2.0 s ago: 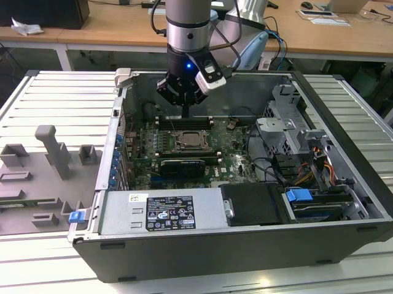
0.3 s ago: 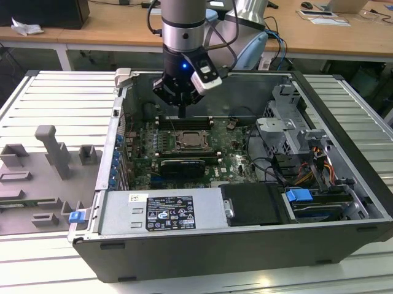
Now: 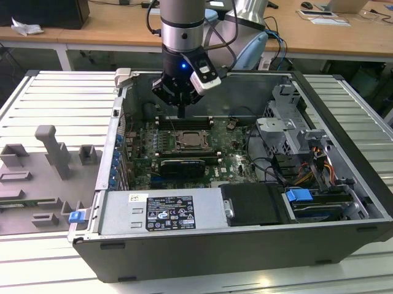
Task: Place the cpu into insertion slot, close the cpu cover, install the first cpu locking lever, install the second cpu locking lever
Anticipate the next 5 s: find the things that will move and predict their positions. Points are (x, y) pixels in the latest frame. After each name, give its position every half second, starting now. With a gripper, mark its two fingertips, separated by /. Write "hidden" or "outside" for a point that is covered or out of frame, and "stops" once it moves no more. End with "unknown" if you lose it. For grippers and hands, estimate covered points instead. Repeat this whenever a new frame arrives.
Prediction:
gripper: (181, 118)/(181, 118) (178, 118)/(178, 118) (178, 119)/(178, 119) (176, 120)/(176, 120) (171, 121)/(171, 121) (167, 122)/(166, 122) (164, 121)/(163, 121) (163, 119)/(163, 119) (164, 119)/(164, 119) stops

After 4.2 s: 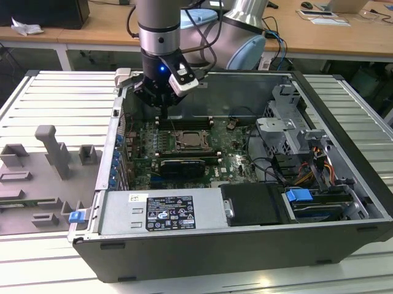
metal cpu locking lever: (172, 124) (173, 124) (174, 123) (175, 123) (176, 123) (185, 125) (188, 126) stops
gripper: (165, 119)/(165, 119) (166, 119)/(166, 119) (167, 119)/(167, 119) (170, 119)/(170, 119) (173, 119)/(173, 119) (177, 119)/(177, 119) (184, 119)/(184, 119) (188, 120)/(188, 120) (189, 121)/(189, 121) stops

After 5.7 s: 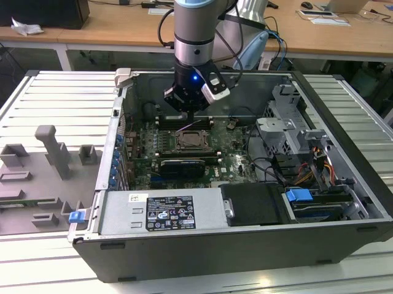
gripper: (190, 122)/(190, 122) (190, 122)/(190, 122) (191, 123)/(191, 123) (193, 124)/(193, 124) (194, 124)/(194, 124) (196, 125)/(196, 125) (196, 126)/(196, 126) (197, 127)/(197, 127) stops

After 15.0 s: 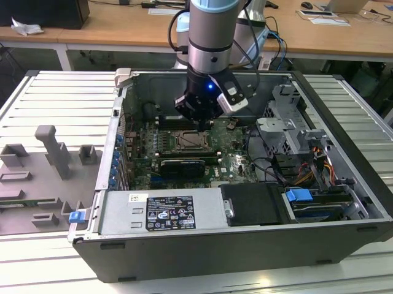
gripper: (201, 132)/(201, 132) (202, 133)/(201, 133) (202, 135)/(202, 135) (202, 133)/(201, 133) (202, 134)/(201, 134) (202, 135)/(201, 135) (201, 136)/(201, 136) (201, 137)/(200, 137) (201, 139)/(200, 139) (199, 142)/(198, 142) (192, 144)/(192, 144)

